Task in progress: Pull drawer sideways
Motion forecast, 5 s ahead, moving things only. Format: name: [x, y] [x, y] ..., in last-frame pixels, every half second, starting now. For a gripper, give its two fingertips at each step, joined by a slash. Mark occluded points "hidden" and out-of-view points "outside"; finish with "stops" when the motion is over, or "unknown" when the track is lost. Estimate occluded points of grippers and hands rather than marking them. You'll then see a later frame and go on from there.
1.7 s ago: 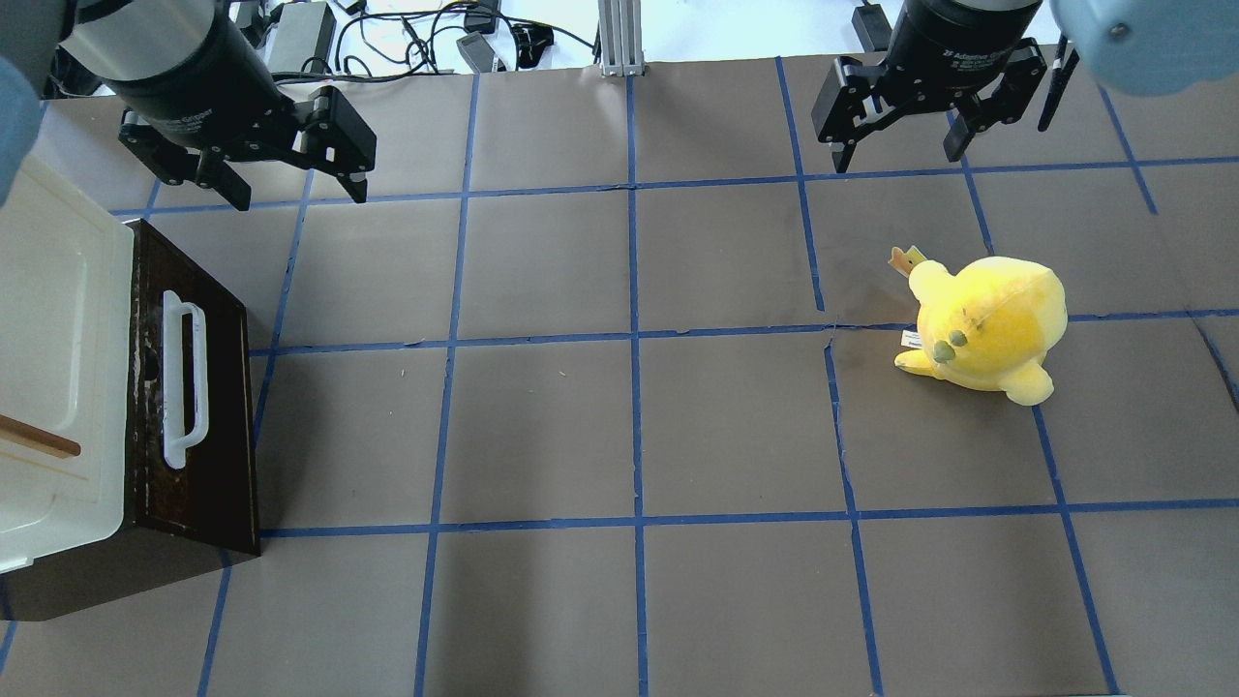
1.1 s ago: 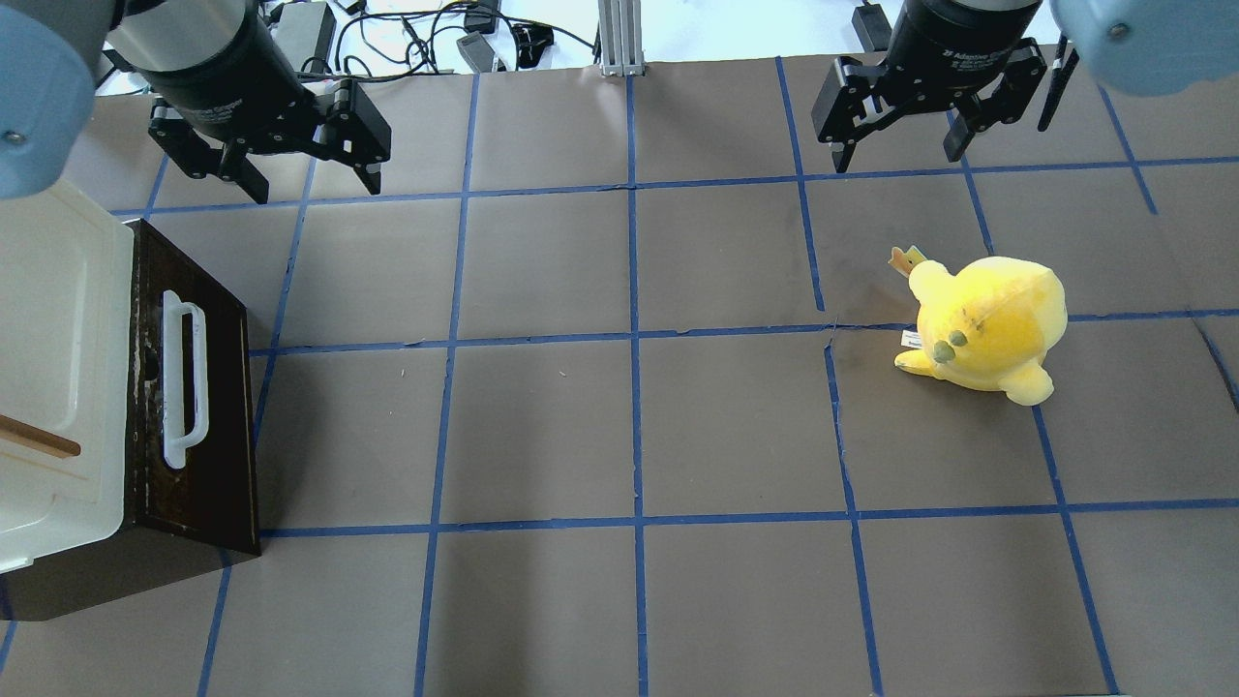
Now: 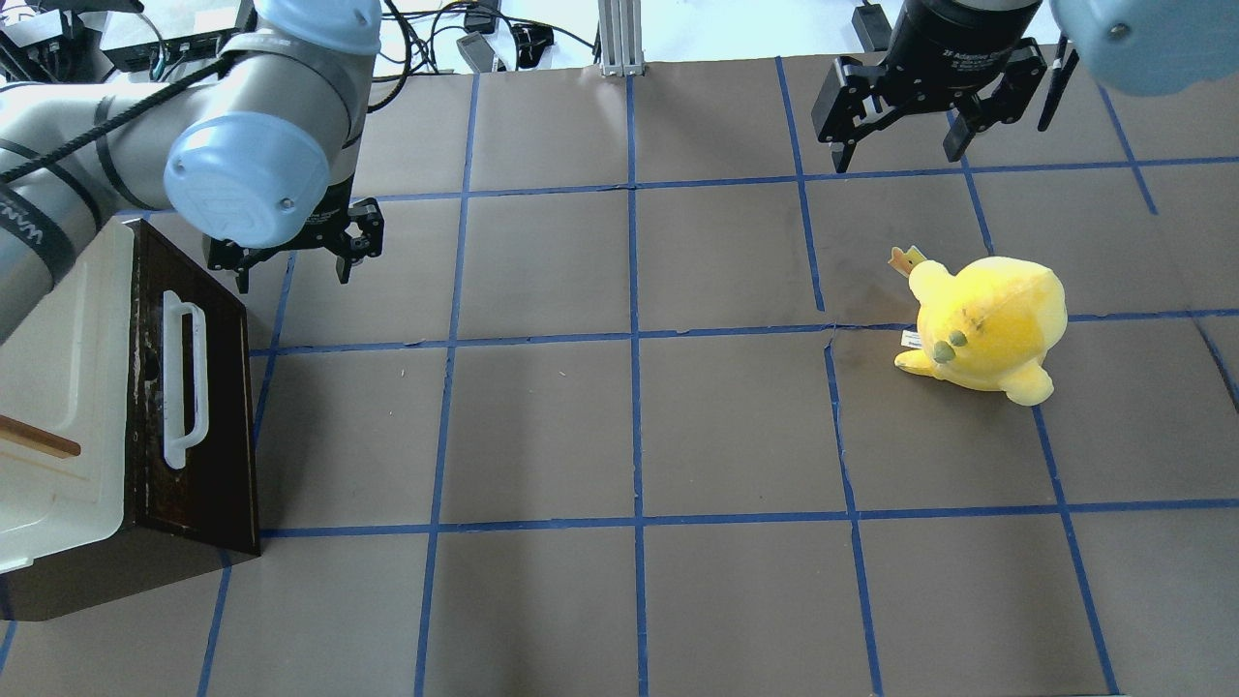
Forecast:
robot's left gripper: [248, 288]/[339, 278] [261, 341]/[342, 337] [214, 350]/[293, 363] [187, 330]/[259, 361] [190, 323]/[253, 362] [169, 336]/[233, 375] [165, 339]/[228, 378] [166, 346]/[216, 376] [170, 350]/[208, 373] [173, 351]/[204, 370] [178, 354]/[199, 367]

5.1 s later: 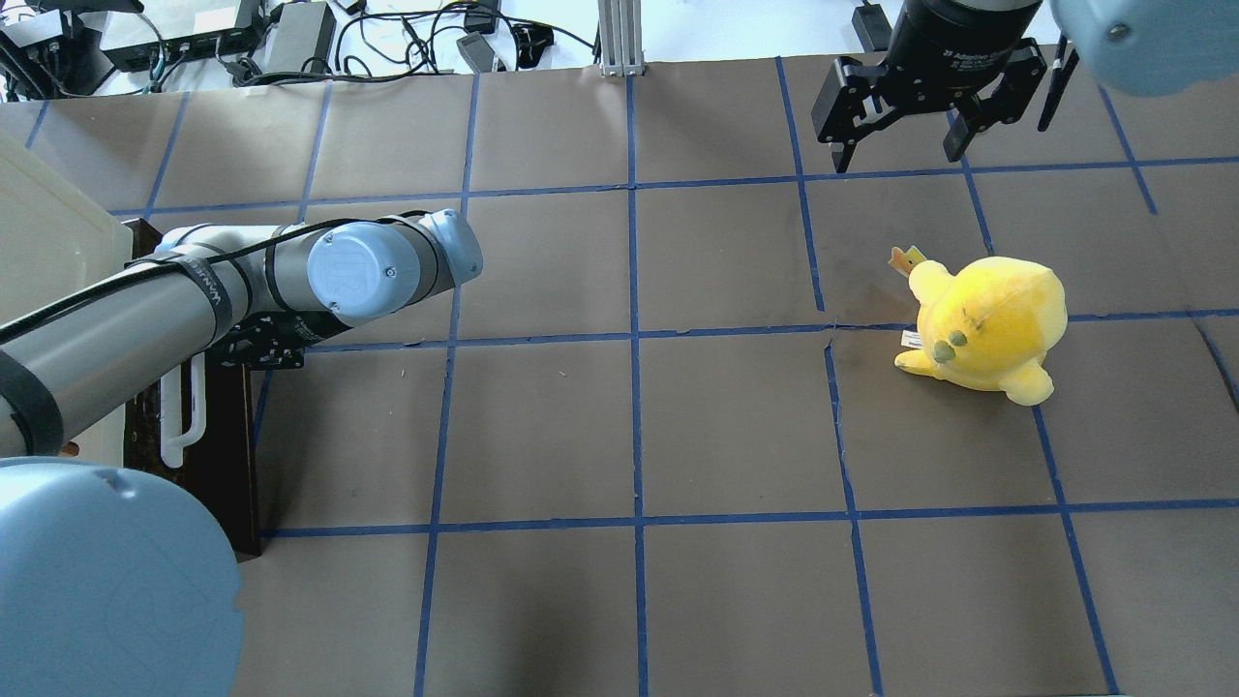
dark wooden drawer with white handle: [120, 393] [122, 392] [123, 391] [127, 389] [136, 386] [144, 383] [158, 380] [181, 376] [203, 372] [215, 370] [227, 368]
robot's left gripper: [179, 355]/[197, 366] [181, 355]/[195, 364] [185, 354]/[199, 363] [191, 349]/[205, 358] [202, 345]/[216, 354] [210, 343]/[224, 352] [229, 336]/[243, 345] [252, 333]/[266, 341] [271, 329]/[285, 337] [284, 324]/[299, 332] [297, 322]/[312, 330]

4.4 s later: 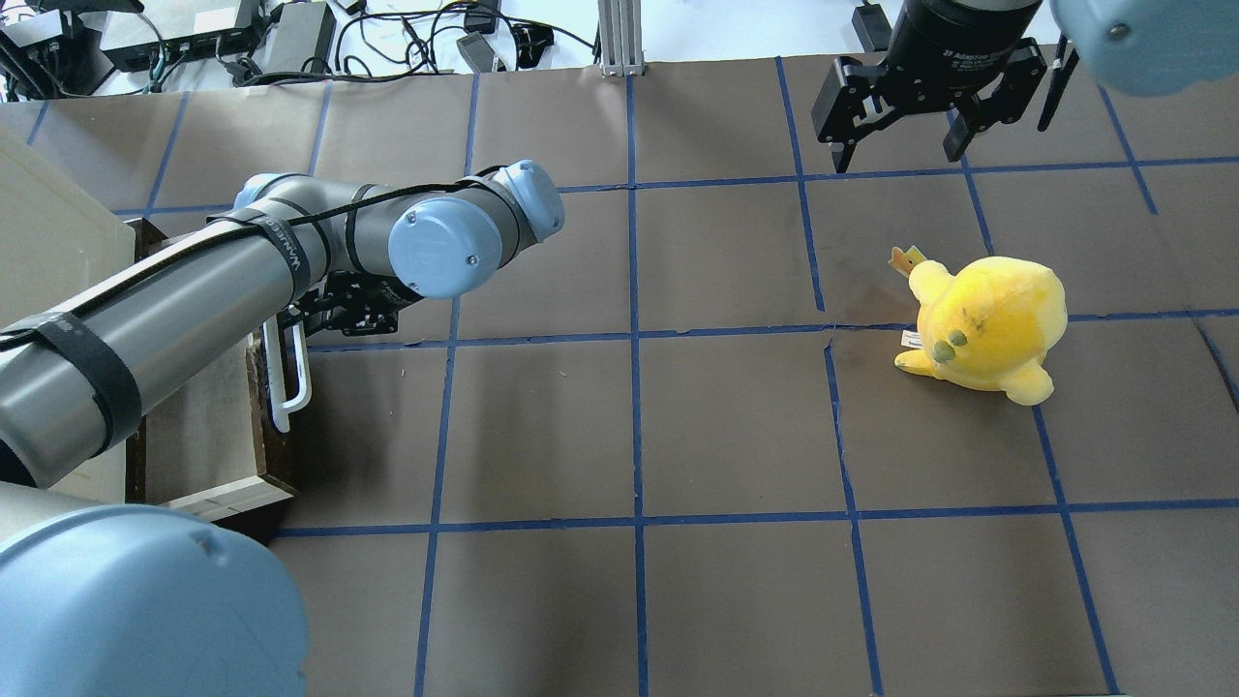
robot's left gripper: [283, 324]/[298, 332] [296, 322]/[310, 330] [301, 322]/[316, 330] [293, 315]/[326, 332] [306, 270]/[366, 301] [324, 233]/[396, 264] [318, 212]/[397, 238] [267, 194]/[352, 210] [261, 184]/[349, 192] [260, 188]/[354, 188] [243, 206]/[349, 204]

